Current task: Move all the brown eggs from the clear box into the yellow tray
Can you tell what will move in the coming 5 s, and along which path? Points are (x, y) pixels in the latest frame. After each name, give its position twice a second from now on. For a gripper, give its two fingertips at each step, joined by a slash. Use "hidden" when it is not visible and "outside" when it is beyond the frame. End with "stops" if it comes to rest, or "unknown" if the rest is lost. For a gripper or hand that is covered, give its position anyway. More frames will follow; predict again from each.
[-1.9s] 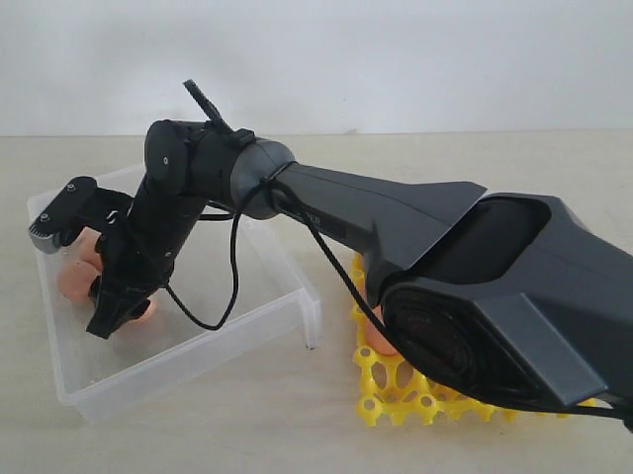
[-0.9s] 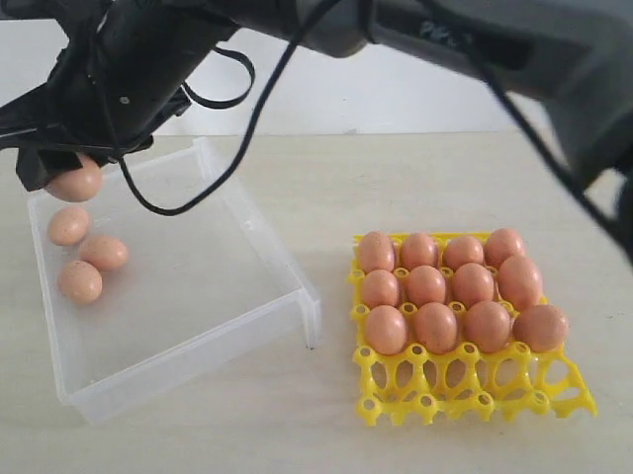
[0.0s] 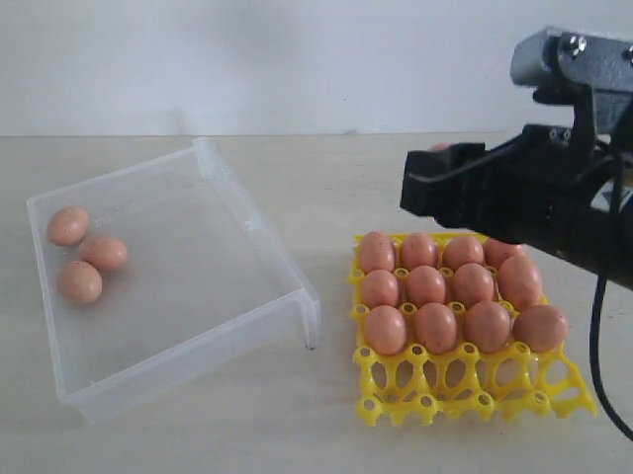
brown egg: (444, 168) (409, 183) (401, 278) (392, 355) (390, 352) (387, 350) (388, 354) (389, 373) stops
robot's right gripper: (411, 164)/(455, 162) (381, 160)/(402, 161) (378, 310)/(394, 289) (360, 347)/(371, 324) (366, 354)/(378, 330) (362, 348)/(374, 324) (364, 359)/(374, 333) (362, 360)/(376, 327) (358, 354)/(373, 319) (359, 247)/(360, 247) (290, 53)/(290, 53)

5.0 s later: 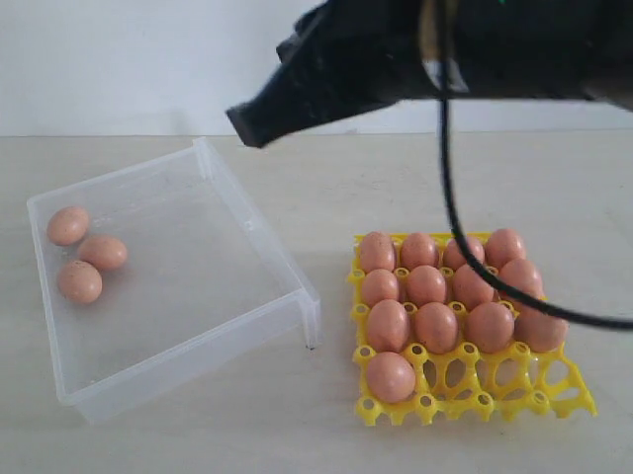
brown egg: (102, 253) (102, 253) (102, 253) (102, 253) (103, 253) (105, 257) (101, 262) (87, 264) (88, 268) (97, 284) (90, 278)
brown egg: (79, 282) (79, 282) (79, 282) (79, 282) (79, 282) (80, 287) (83, 301) (84, 306) (85, 313) (90, 332) (89, 330)
robot's right gripper: (290, 53)/(290, 53) (153, 265)/(153, 265) (109, 237)/(109, 237) (83, 176)/(83, 176) (80, 191)/(94, 188) (77, 234)/(113, 211) (84, 277)/(108, 243) (84, 278)/(102, 251) (80, 275)/(100, 249) (121, 302)/(135, 275) (123, 292)/(139, 260)

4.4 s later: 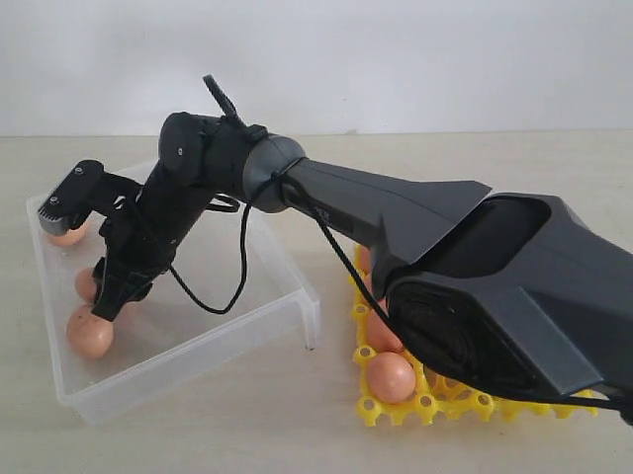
brown egg: (98, 285) (91, 279) (84, 273) (77, 267) (75, 269) hidden hidden hidden hidden (220, 129) (344, 211)
robot's right gripper: (112, 307)/(126, 280) (122, 294)/(137, 263) (95, 286)/(112, 253) (68, 264)/(93, 234) (63, 249)/(91, 221) (59, 287)/(95, 269) (61, 271)/(96, 256) (43, 233)/(81, 225) outside (14, 137)/(74, 134) (391, 167)/(434, 173)

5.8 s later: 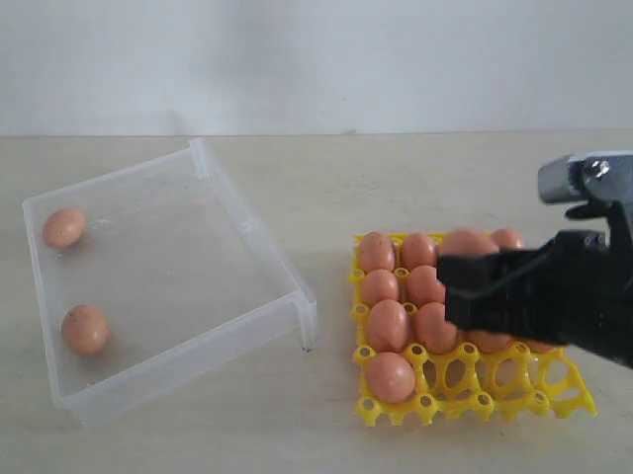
brown egg: (390, 377) (390, 377) (390, 377) (388, 377) (381, 373) (374, 369) (370, 363) stops
brown egg: (469, 257) (528, 98) (428, 183) (435, 288) (431, 328) (427, 360) (426, 364) stops
yellow egg tray: (463, 331) (463, 331) (463, 331) (462, 331) (459, 330) (455, 328) (451, 326) stops
robot's right gripper: (442, 273)/(485, 266) (480, 85)/(506, 113) (424, 210)/(438, 212) (424, 322)/(432, 305) (418, 393)/(432, 361) (421, 383)/(437, 353) (396, 355)/(427, 321) (352, 295)/(375, 268) (158, 199)/(159, 199) (35, 260)/(35, 260) (73, 181)/(73, 181)

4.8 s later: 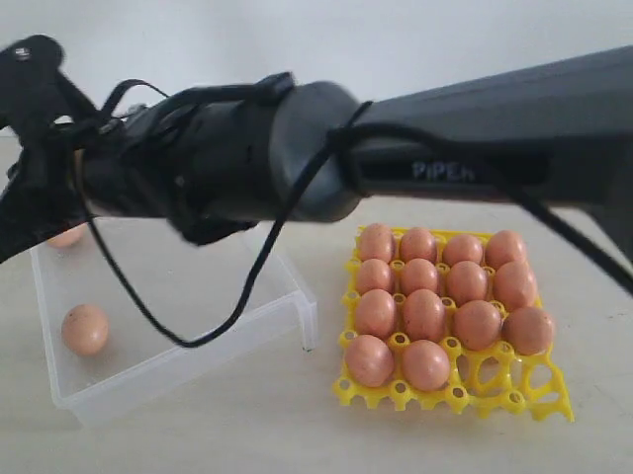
brown egg: (85, 330) (85, 330) (85, 330) (81, 335) (92, 322) (164, 261) (362, 212) (481, 283) (525, 237) (631, 78) (444, 260)
clear plastic box: (162, 281) (162, 281) (162, 281) (150, 289) stops
robot's right gripper: (24, 181)/(24, 181) (112, 209)/(113, 209) (68, 286)/(127, 281) (44, 337)/(104, 328) (55, 338)/(97, 333) (110, 261)/(152, 255) (361, 208)/(404, 206) (444, 309)/(486, 304) (487, 243)/(531, 232) outside (433, 247)/(445, 247)

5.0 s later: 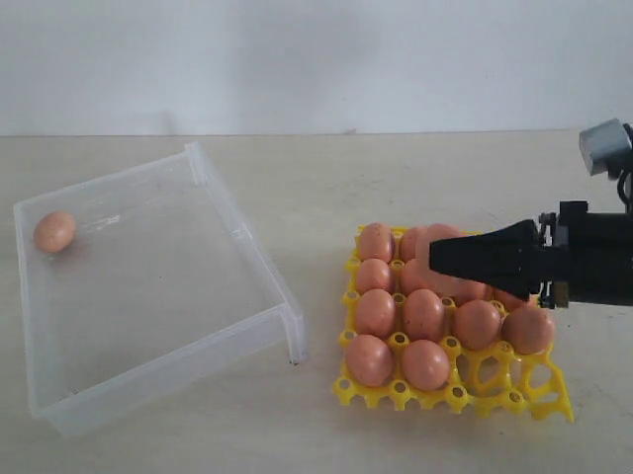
brown egg: (444, 260) (497, 314) (487, 316) (486, 331) (483, 350) (478, 364) (478, 367) (480, 369) stops
robot's right gripper: (433, 247)/(445, 247) (481, 324)/(500, 299) (470, 327)/(486, 302) (470, 330)/(487, 307) (465, 359)/(482, 340) (465, 359)/(482, 338) (461, 352)/(481, 331) (414, 282)/(427, 274) (209, 240)/(229, 227) outside/(44, 222) outside

